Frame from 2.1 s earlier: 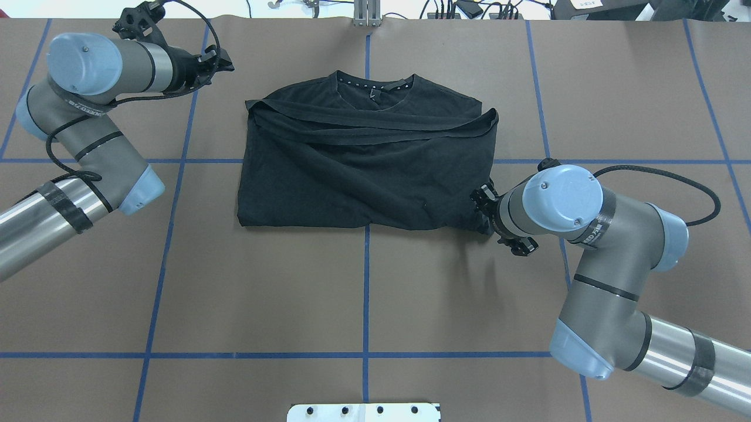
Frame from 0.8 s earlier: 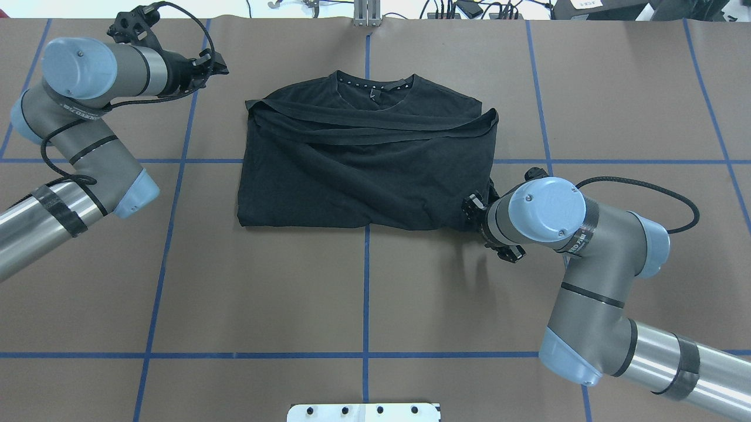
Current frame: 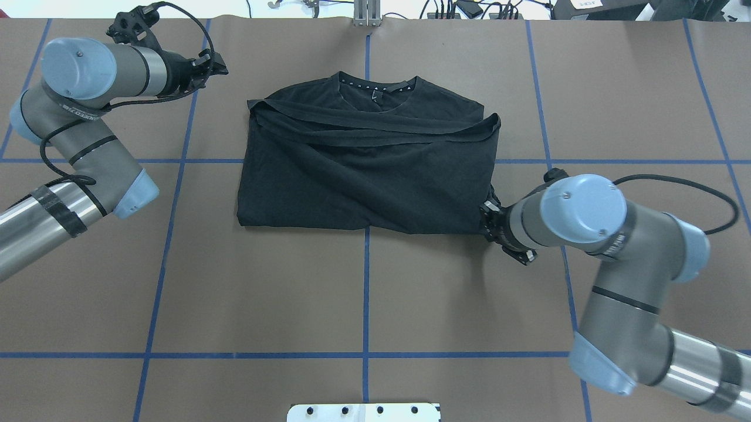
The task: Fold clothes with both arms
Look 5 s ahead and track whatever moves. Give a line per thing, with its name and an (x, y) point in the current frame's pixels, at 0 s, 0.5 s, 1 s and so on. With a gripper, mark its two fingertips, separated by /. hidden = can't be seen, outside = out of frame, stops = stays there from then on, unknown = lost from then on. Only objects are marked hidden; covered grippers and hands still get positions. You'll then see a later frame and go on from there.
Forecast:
black T-shirt: (370, 159) (402, 206) (428, 250) (435, 268) (435, 268) (435, 268) (435, 268) (436, 266) (421, 251) (396, 227) (371, 204)
robot's left gripper: (204, 83)/(225, 70) (206, 82)/(227, 69) (218, 92)/(239, 78) (239, 136)/(262, 119) (261, 231)/(286, 216) (271, 263)/(295, 249) (278, 261)/(293, 252) (282, 235)/(282, 235) (265, 157)/(265, 157) (295, 82)/(295, 82) (286, 63)/(306, 57)
robot's right gripper: (499, 241)/(499, 241) (526, 292)/(526, 292) (522, 403)/(522, 403) (514, 398)/(531, 420) (518, 288)/(552, 342) (511, 258)/(542, 310) (512, 256)/(542, 307) (512, 256)/(543, 307) (512, 255)/(542, 307) (514, 248)/(544, 299) (491, 220)/(524, 266)

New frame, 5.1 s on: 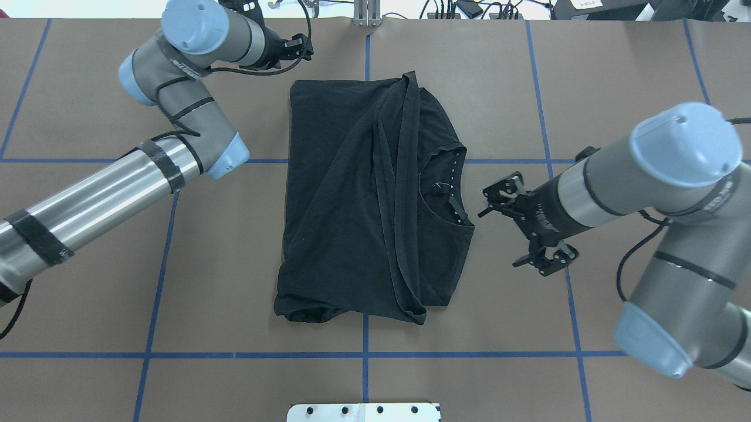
black T-shirt: (367, 200) (367, 200) (367, 200) (367, 200) (367, 200) (367, 200) (373, 204) (381, 210) stops
robot's left gripper: (280, 65)/(305, 59) (219, 106)/(254, 97) (198, 121)/(233, 112) (192, 126)/(226, 116) (187, 131)/(220, 119) stops
robot's right gripper: (482, 218)/(515, 263) (416, 242)/(457, 272) (412, 276)/(457, 279) (410, 289)/(438, 280) (399, 299)/(425, 287) (414, 295)/(414, 295) (451, 297)/(451, 297) (483, 307)/(484, 306) (466, 313)/(502, 302) (435, 300)/(477, 286) (441, 300)/(460, 293)

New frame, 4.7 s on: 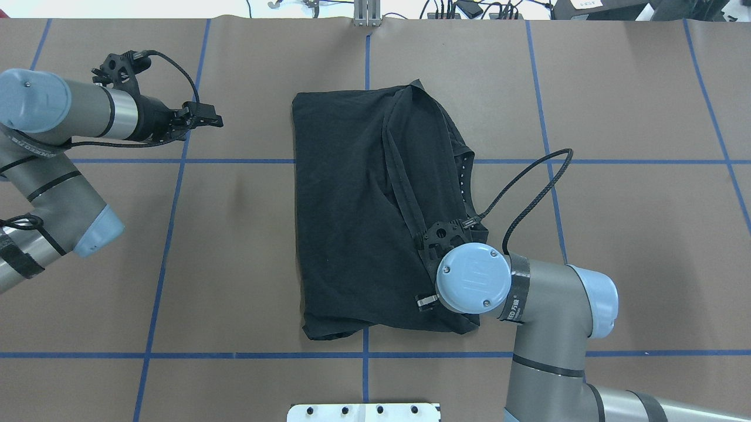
black T-shirt: (384, 213) (384, 213) (386, 212) (391, 216) (398, 222) stops
robot's right gripper: (437, 300)/(467, 289) (446, 297)/(454, 294) (461, 289)/(461, 289) (491, 313)/(491, 312) (482, 315)/(506, 312) (451, 270)/(497, 262) (419, 213)/(463, 205) (404, 177)/(444, 171) (419, 204)/(459, 195) (438, 241)/(477, 231) (444, 243)/(482, 232)

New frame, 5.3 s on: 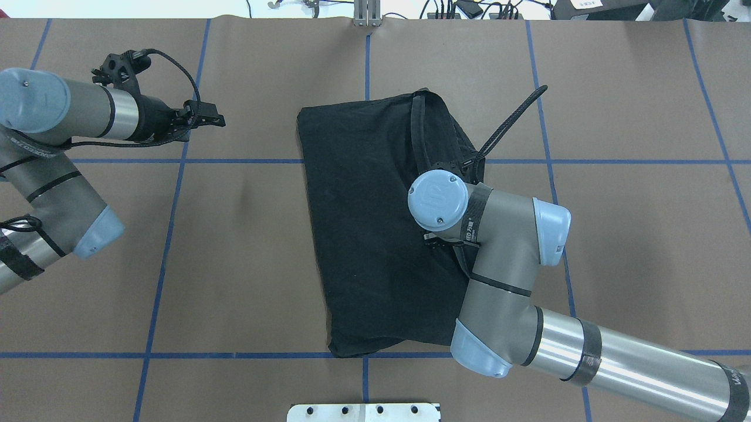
robot's left gripper: (190, 136)/(223, 122) (190, 136)/(223, 122) (190, 134)/(224, 121) (187, 139)/(220, 125) (184, 143)/(217, 129) (185, 143)/(218, 129) (187, 141)/(220, 127) (185, 139)/(218, 125) (179, 139)/(212, 126) (172, 141)/(205, 127) (171, 139)/(204, 125)
robot's right gripper: (453, 241)/(491, 230) (486, 237)/(524, 224) (500, 230)/(540, 215) (439, 195)/(480, 181) (419, 171)/(457, 160) (448, 166)/(486, 153) (490, 160)/(530, 144) (475, 149)/(516, 135) (464, 142)/(504, 129) (469, 129)/(508, 117) (493, 118)/(532, 104)

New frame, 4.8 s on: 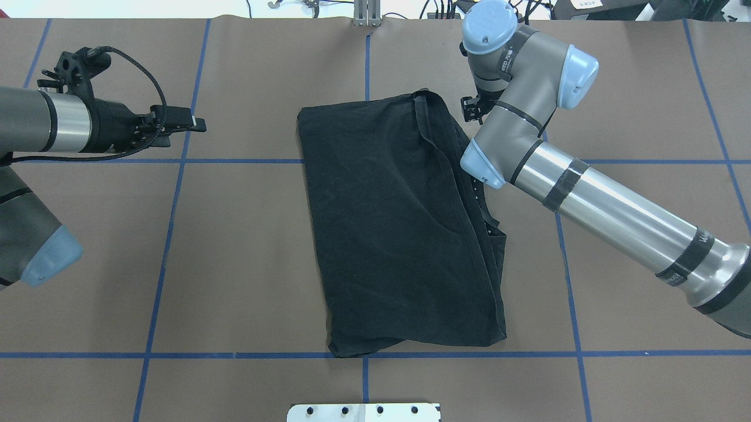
robot's left gripper: (171, 140)/(204, 126) (169, 139)/(202, 125) (165, 141)/(198, 127) (160, 143)/(193, 129) (154, 142)/(187, 128) (151, 141)/(184, 128) stops
robot's right gripper: (483, 122)/(521, 109) (511, 114)/(549, 99) (489, 108)/(528, 95) (433, 109)/(473, 101) (416, 112)/(455, 105) (417, 116)/(455, 109) (418, 119)/(456, 112) (431, 120)/(468, 111) (471, 117)/(508, 105) (456, 107)/(493, 96) (422, 134)/(461, 126)

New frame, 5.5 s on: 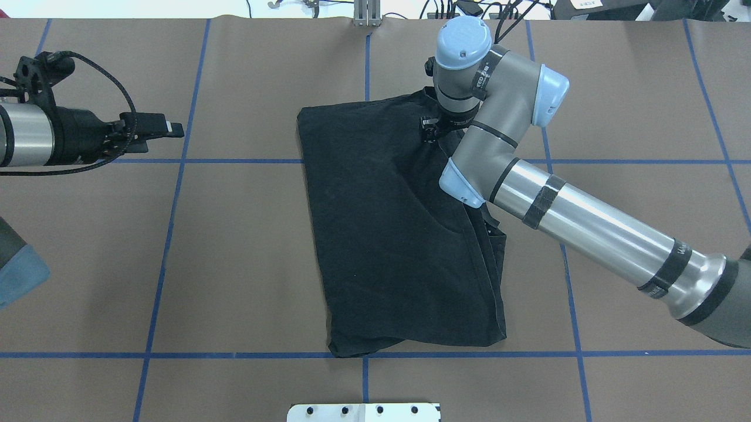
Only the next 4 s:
robot's right gripper: (437, 146)/(476, 138) (465, 136)/(504, 126) (478, 131)/(521, 130) (470, 160)/(507, 187) (479, 214)/(507, 250) (478, 254)/(503, 291) (478, 266)/(502, 301) (478, 272)/(502, 306) (477, 278)/(501, 311)

